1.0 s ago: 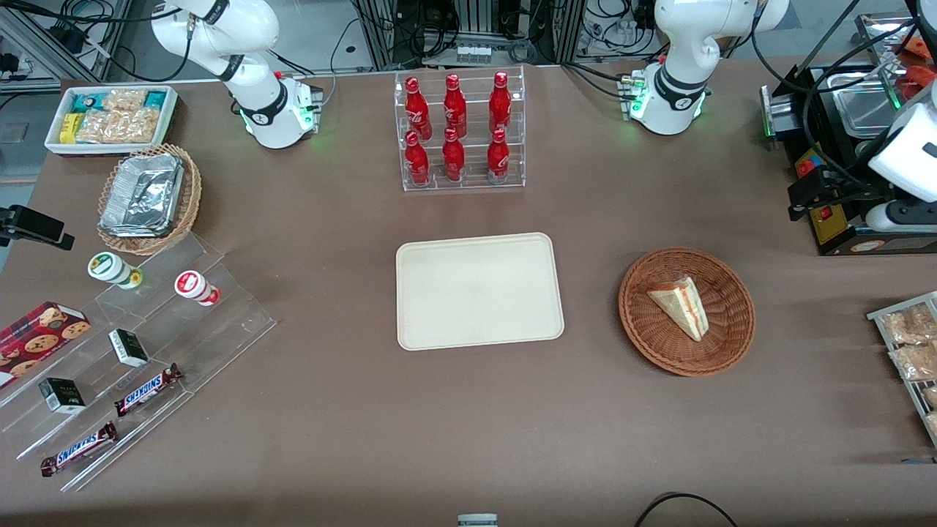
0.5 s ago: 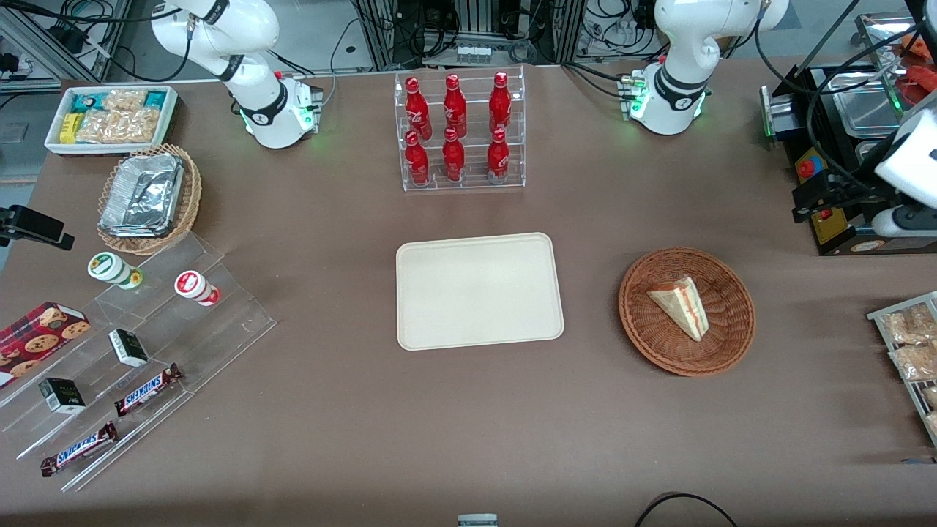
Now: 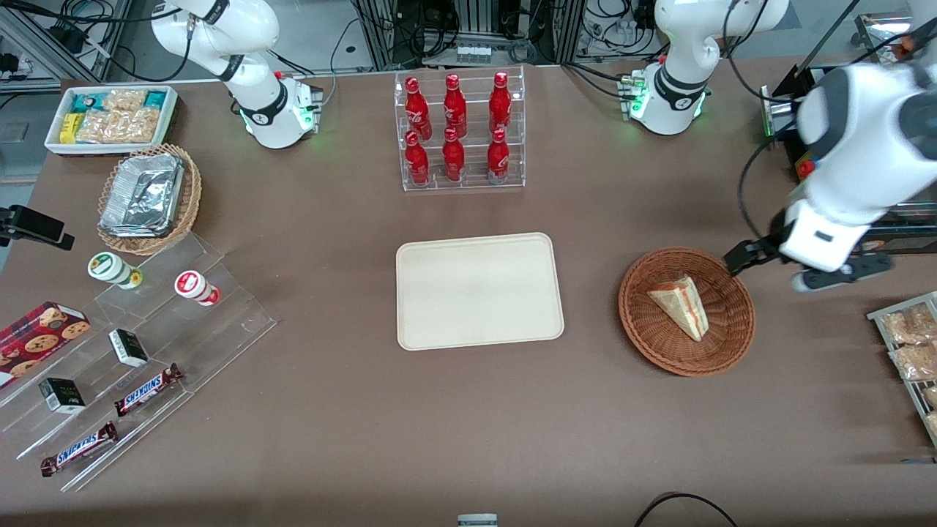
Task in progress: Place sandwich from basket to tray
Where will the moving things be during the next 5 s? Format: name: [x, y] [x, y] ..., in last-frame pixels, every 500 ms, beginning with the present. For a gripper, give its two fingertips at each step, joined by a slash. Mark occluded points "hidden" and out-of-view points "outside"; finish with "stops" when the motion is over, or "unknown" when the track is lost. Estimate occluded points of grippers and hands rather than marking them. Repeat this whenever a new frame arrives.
triangular sandwich: [681, 306] [681, 306] [681, 306] [689, 311] [651, 307] [570, 296] [498, 293] [476, 290] stops
gripper: [730, 273]/[777, 260] [688, 289]/[720, 267] [665, 299]/[693, 279] [673, 304]/[686, 295] [689, 279]/[697, 275] [564, 264]/[572, 262] [483, 268]/[490, 267] [470, 272]/[477, 271] [457, 276]/[484, 272] [501, 269]/[547, 251] [660, 238]/[716, 220]

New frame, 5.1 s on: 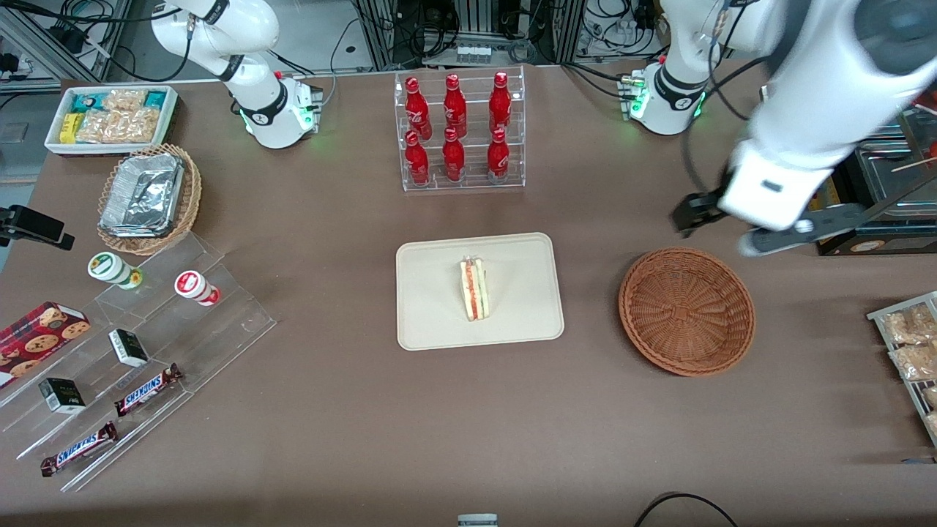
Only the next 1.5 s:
gripper: [685, 232]/[743, 215] [758, 198]/[818, 193] [778, 190]/[839, 187] [782, 207]/[845, 204]

